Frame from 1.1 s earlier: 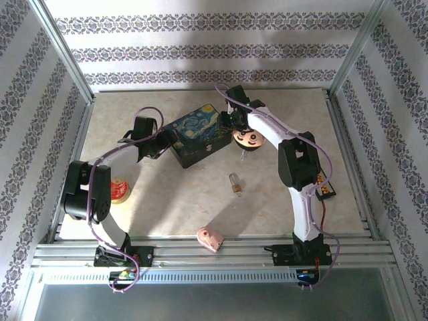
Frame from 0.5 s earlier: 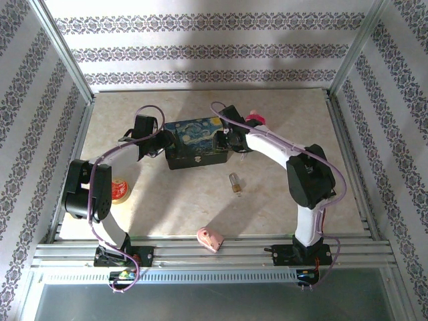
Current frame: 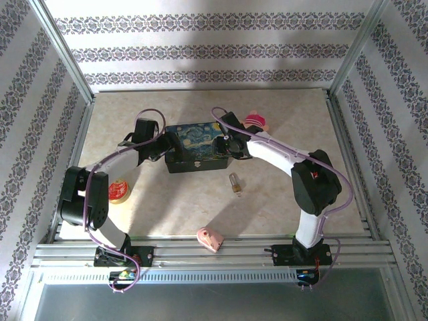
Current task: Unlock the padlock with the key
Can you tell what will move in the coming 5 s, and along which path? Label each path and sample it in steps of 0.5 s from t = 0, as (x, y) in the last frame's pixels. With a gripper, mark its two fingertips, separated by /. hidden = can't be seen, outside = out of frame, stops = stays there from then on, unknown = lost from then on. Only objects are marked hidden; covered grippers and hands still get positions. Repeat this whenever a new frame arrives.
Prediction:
robot's left gripper: (165, 150)/(176, 141) (136, 137)/(154, 124) (107, 157)/(129, 146) (108, 157)/(131, 151) (121, 154)/(144, 153) (134, 146)/(155, 150) stops
robot's right gripper: (216, 150)/(228, 151) (239, 145)/(262, 149) (279, 157)/(303, 166) (288, 163)/(310, 173) (289, 158)/(314, 163) (291, 153)/(316, 157) (280, 153)/(303, 154) (280, 145)/(302, 146) (276, 146)/(299, 146) (282, 145)/(305, 147) (282, 145)/(305, 147)

